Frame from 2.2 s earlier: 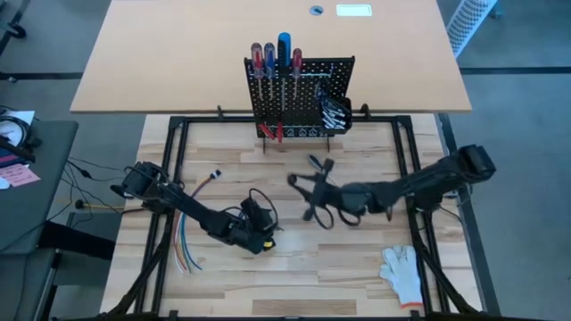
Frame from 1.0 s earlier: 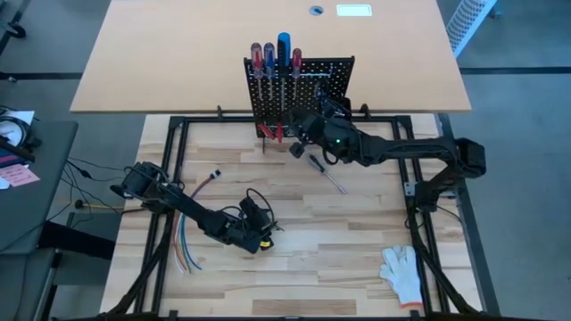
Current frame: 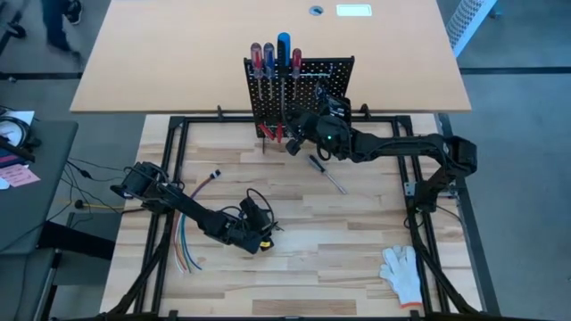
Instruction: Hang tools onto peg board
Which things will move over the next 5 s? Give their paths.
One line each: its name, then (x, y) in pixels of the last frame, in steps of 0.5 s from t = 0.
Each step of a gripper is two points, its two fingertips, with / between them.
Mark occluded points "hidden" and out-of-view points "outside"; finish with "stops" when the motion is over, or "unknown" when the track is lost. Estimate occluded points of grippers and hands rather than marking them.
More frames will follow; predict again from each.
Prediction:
grey and black screwdriver: (325, 172) (325, 172) (325, 172) (325, 172) (325, 172) (324, 172) (321, 173) (316, 179) (304, 207) (294, 228) (288, 236)
robot's left gripper: (272, 212)/(277, 222) (272, 211)/(277, 222) (272, 212)/(277, 222) (272, 212)/(278, 222) (273, 213)/(278, 223) (273, 213)/(278, 223) (273, 213)/(278, 223) (273, 213)/(278, 224) (283, 218)/(287, 231) (299, 227)/(300, 243) (303, 233)/(303, 244)
robot's right gripper: (287, 122)/(292, 116) (290, 120)/(297, 113) (281, 143)/(288, 130) (300, 195)/(303, 181) (319, 181)/(328, 169) (320, 176)/(328, 168) (319, 176)/(324, 171) (308, 181)/(310, 178) (292, 208)/(291, 203) (291, 236)/(289, 230) (288, 239)/(287, 232)

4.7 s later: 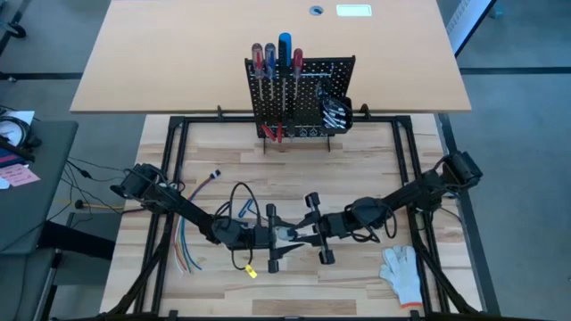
grey and black screwdriver: (290, 235) (287, 235) (288, 220) (290, 215) (292, 210) (293, 203) (294, 195) (294, 184) (294, 173) (297, 190) (302, 217)
robot's left gripper: (302, 229)/(304, 245) (302, 237)/(302, 239) (290, 222)/(291, 222) (290, 217)/(290, 217) (290, 216)/(290, 217) (289, 217)/(289, 217) (267, 208)/(270, 215) (264, 208)/(268, 215) (265, 208)/(269, 215) (280, 213)/(283, 222) (299, 206)/(299, 221)
robot's right gripper: (289, 238)/(288, 231) (287, 238)/(286, 232) (292, 230)/(291, 211) (291, 216)/(292, 200) (287, 216)/(288, 204) (285, 217)/(285, 209) (289, 177)/(292, 170) (291, 134)/(296, 128) (295, 132)/(301, 126) (294, 221)/(294, 213) (297, 222)/(297, 213)

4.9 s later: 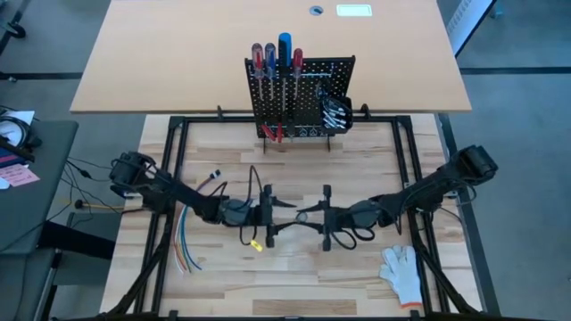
grey and black screwdriver: (302, 218) (301, 216) (301, 213) (301, 176) (300, 134) (307, 127) (304, 121) (303, 119) (304, 123) stops
robot's left gripper: (297, 208)/(297, 222) (305, 208)/(306, 220) (305, 210)/(305, 218) (303, 161)/(306, 168) (300, 122)/(305, 128) (308, 116)/(313, 122) (303, 111)/(308, 116) (304, 112)/(308, 116) (304, 113)/(312, 121) (304, 125)/(310, 135) (286, 140)/(291, 152)
robot's right gripper: (297, 222)/(297, 214) (296, 220)/(297, 211) (302, 218)/(305, 201) (339, 222)/(346, 203) (337, 220)/(347, 202) (338, 223)/(347, 205) stops

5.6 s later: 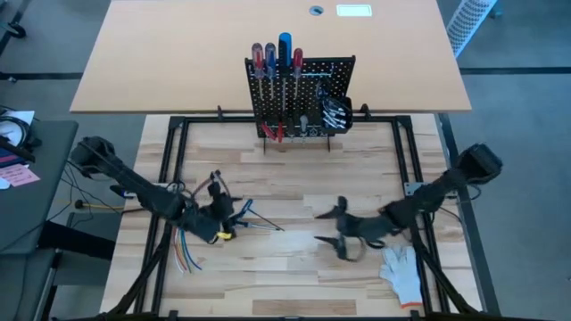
blue T-handle hex key: (257, 214) (259, 214) (262, 213) (264, 212) (264, 212) (264, 212) (265, 211) (266, 210) (270, 203) (280, 186) (291, 161)
robot's left gripper: (243, 199)/(247, 209) (238, 202)/(242, 208) (256, 196)/(257, 197) (264, 186)/(264, 187) (256, 200)/(256, 200) (256, 200)/(256, 200) (255, 200)/(255, 200) (255, 200)/(255, 200) (255, 199)/(255, 199) (245, 193)/(245, 193) (245, 191)/(245, 191)
robot's right gripper: (315, 237)/(316, 219) (290, 234)/(292, 215) (293, 241)/(295, 222) (308, 232)/(311, 214) (316, 230)/(320, 212) (311, 238)/(313, 220) (286, 235)/(291, 220) (283, 234)/(286, 225) (290, 225)/(290, 225) (302, 213)/(302, 213) (314, 181)/(314, 181)

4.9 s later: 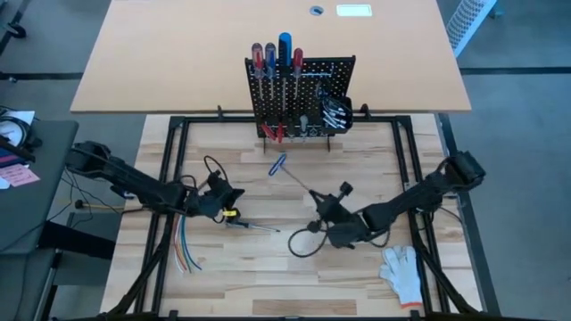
blue T-handle hex key: (287, 173) (308, 108) (314, 81) (312, 81) (308, 82) (300, 84) (303, 82) (307, 80) (310, 78) (314, 85) (314, 85)
robot's right gripper: (310, 190)/(310, 190) (321, 131)/(321, 131) (318, 113)/(318, 113) (319, 115)/(319, 115) (305, 118)/(305, 118) (310, 120)/(310, 120) (313, 113)/(313, 113) (316, 113)/(316, 113) (314, 113)/(316, 113) (303, 120)/(313, 118) (300, 172)/(310, 161)

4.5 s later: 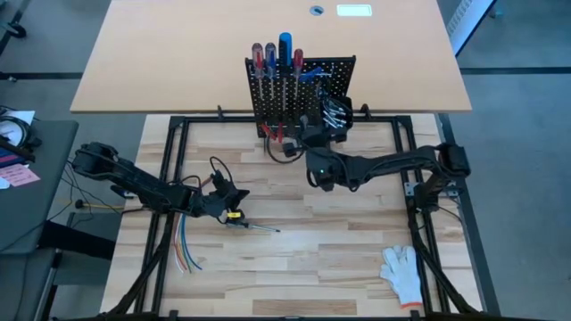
grey and black screwdriver: (249, 226) (249, 226) (249, 226) (249, 226) (249, 226) (249, 225) (255, 225) (273, 226) (275, 228) hidden hidden
robot's left gripper: (250, 191)/(250, 191) (250, 193)/(250, 193) (244, 203)/(244, 203) (219, 235)/(219, 237) (220, 221)/(221, 226) (229, 217)/(229, 230) (232, 221)/(232, 227) (254, 220)/(255, 226) (266, 223)/(267, 228) (268, 223)/(268, 229) (253, 213)/(255, 223)
robot's right gripper: (303, 120)/(313, 118) (300, 172)/(310, 161) (326, 241)/(328, 227) (318, 234)/(320, 222) (318, 235)/(320, 223) (318, 235)/(320, 223) (321, 237)/(322, 225) (327, 241)/(328, 229) (293, 238)/(293, 222) (274, 235)/(273, 221) (280, 221)/(280, 216)

